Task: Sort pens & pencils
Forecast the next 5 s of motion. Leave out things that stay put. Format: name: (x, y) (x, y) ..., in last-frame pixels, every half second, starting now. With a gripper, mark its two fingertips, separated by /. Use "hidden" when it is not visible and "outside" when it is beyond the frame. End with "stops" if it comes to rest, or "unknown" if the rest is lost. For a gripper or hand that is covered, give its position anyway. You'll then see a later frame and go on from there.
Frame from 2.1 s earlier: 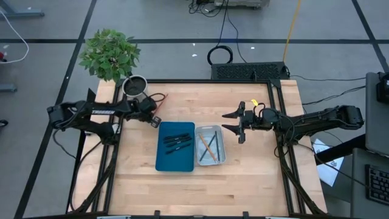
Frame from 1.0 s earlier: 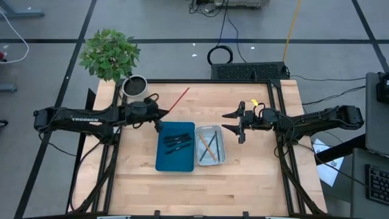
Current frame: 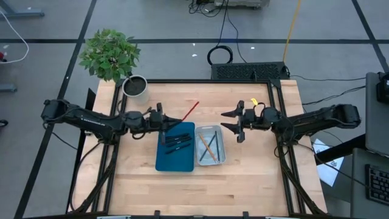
red pencil: (190, 112) (199, 115) (204, 119) (205, 120) (205, 120) (211, 120) (217, 124) (216, 133) (212, 148) stops
robot's left gripper: (181, 121)/(181, 121) (192, 123)/(192, 123) (194, 127)/(194, 127) (194, 129)/(194, 129) (194, 128)/(194, 128) (185, 120)/(186, 125) (168, 115)/(169, 124) (167, 113)/(169, 122) (167, 113)/(169, 122) (167, 113)/(169, 122) (160, 104)/(162, 112)
robot's right gripper: (221, 123)/(221, 115) (205, 124)/(205, 116) (206, 121)/(206, 113) (207, 121)/(207, 113) (207, 117)/(207, 116) (210, 116)/(210, 115) (218, 122)/(218, 121) (210, 133)/(210, 132) (208, 144)/(208, 143) (208, 146)/(208, 141) (222, 125)/(222, 120)

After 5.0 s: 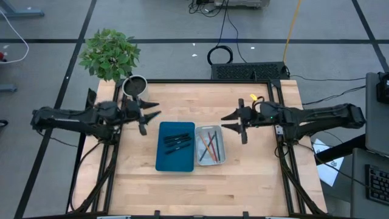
robot's left gripper: (160, 104)/(162, 112) (155, 104)/(155, 104) (157, 112)/(157, 112) (155, 116)/(155, 116) (156, 121)/(156, 121) (156, 126)/(156, 126) stops
robot's right gripper: (222, 125)/(222, 120) (225, 121)/(225, 121) (237, 121)/(237, 121) (243, 122)/(243, 122) (244, 127)/(244, 127) (242, 129)/(242, 129) stops

